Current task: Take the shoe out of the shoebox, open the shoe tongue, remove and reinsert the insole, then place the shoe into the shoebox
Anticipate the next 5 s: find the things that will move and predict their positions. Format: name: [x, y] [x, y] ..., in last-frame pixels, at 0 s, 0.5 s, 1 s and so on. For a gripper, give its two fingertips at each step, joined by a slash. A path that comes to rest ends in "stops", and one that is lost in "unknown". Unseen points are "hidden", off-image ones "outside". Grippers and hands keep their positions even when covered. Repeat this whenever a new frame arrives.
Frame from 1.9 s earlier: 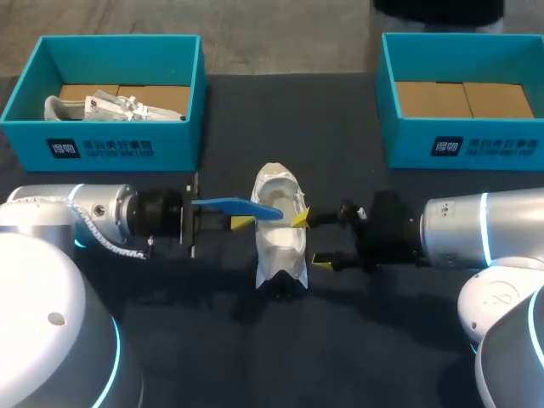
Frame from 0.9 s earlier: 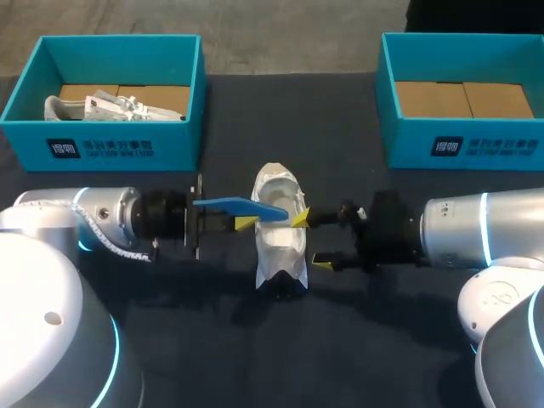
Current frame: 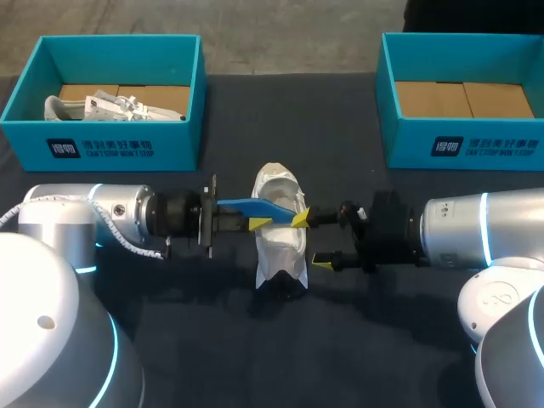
blue and black insole: [258, 210] [264, 211] [269, 216] [270, 214] [271, 215] [268, 225] [269, 227] [271, 230] [273, 233] [274, 232] [276, 224]
robot's left gripper: [272, 214]/[271, 217] [276, 216]/[276, 219] [277, 220]/[277, 224] [277, 220]/[277, 223] [282, 218]/[282, 221] [279, 214]/[279, 228] [275, 227]/[275, 230] [278, 223]/[278, 226] [281, 223]/[281, 231] [279, 225]/[278, 237] [273, 232]/[273, 235]

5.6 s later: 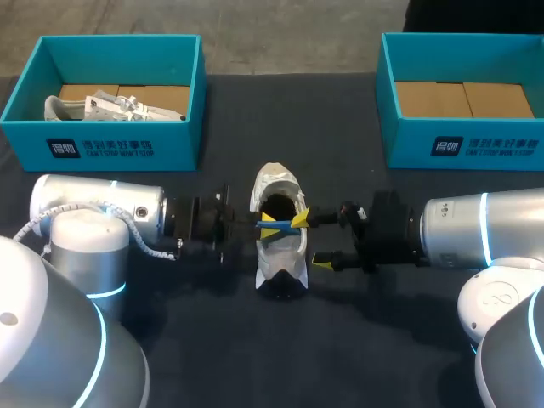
robot's left gripper: [279, 226]/[279, 228] [278, 223]/[277, 232] [270, 232]/[270, 234] [277, 226]/[276, 228] [281, 221]/[279, 236] [274, 228]/[272, 242] [271, 236]/[271, 239] [274, 231]/[273, 233] [278, 222]/[273, 241] [274, 238]/[274, 240] [278, 230]/[278, 232]

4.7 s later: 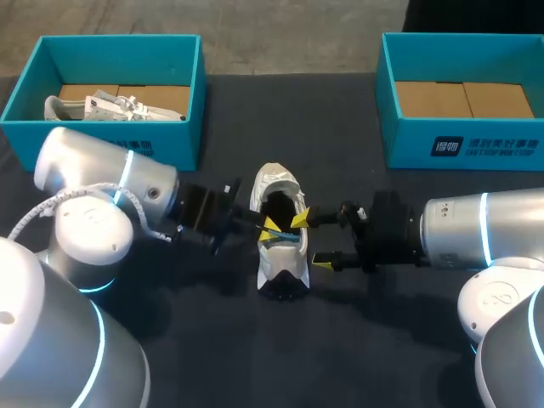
robot's left gripper: [277, 232]/[277, 234] [282, 224]/[279, 236] [277, 233]/[274, 241] [277, 236]/[276, 237] [286, 213]/[277, 241] [272, 208]/[263, 229] [264, 221]/[264, 221] [270, 223]/[269, 223] [276, 225]/[276, 225] [281, 219]/[280, 219] [279, 222]/[278, 222]
robot's right gripper: [293, 225]/[312, 257] [293, 225]/[312, 257] [293, 225]/[312, 257] [293, 225]/[312, 257] [293, 225]/[312, 257] [293, 225]/[312, 257] [300, 224]/[320, 254] [324, 206]/[347, 234] [348, 203]/[377, 230] [376, 198]/[408, 226] [387, 197]/[419, 225]

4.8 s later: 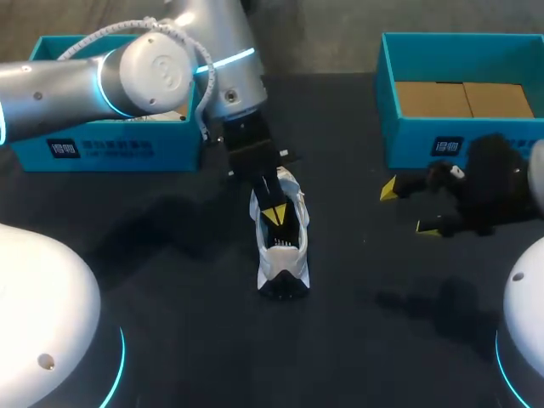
robot's left gripper: [279, 221]/[279, 222] [275, 224]/[274, 224] [283, 235]/[282, 235] [279, 237]/[278, 237] [281, 248]/[280, 248] [289, 247]/[288, 247] [285, 253]/[284, 253] [285, 256]/[284, 256] [287, 240]/[286, 240] [286, 239]/[285, 239] [277, 236]/[276, 236]

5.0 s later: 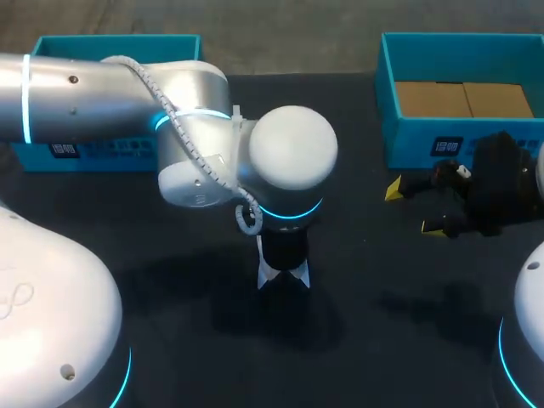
robot's left gripper: [277, 236]/[276, 236] [279, 210]/[278, 210] [288, 209]/[274, 210] [303, 211]/[259, 216] [298, 207]/[254, 213] [292, 185]/[249, 192] [280, 191]/[264, 193] [281, 203]/[265, 205] [282, 203]/[267, 207] [278, 200]/[277, 200] [279, 197]/[278, 198]

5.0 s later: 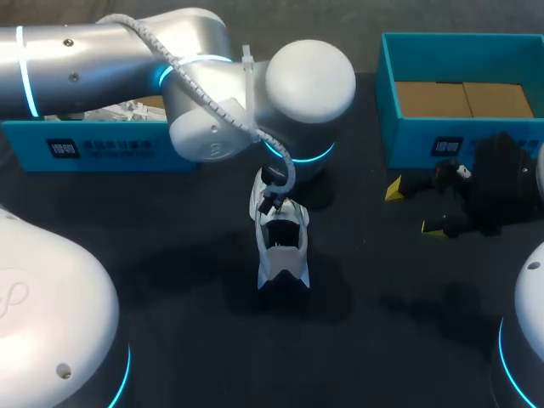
white sneaker: [280, 230] [280, 230] [280, 230] [280, 230] [280, 230] [282, 227] [285, 222] [300, 214] [302, 190] [286, 147] [282, 131]
robot's left gripper: [279, 197]/[278, 198] [285, 207]/[285, 208] [274, 203]/[269, 221] [279, 226]/[274, 257] [285, 247]/[282, 281] [288, 259]/[288, 286] [286, 270]/[286, 280] [289, 273]/[288, 279] [278, 243]/[275, 248] [263, 200]/[261, 206] [259, 181]/[257, 186]

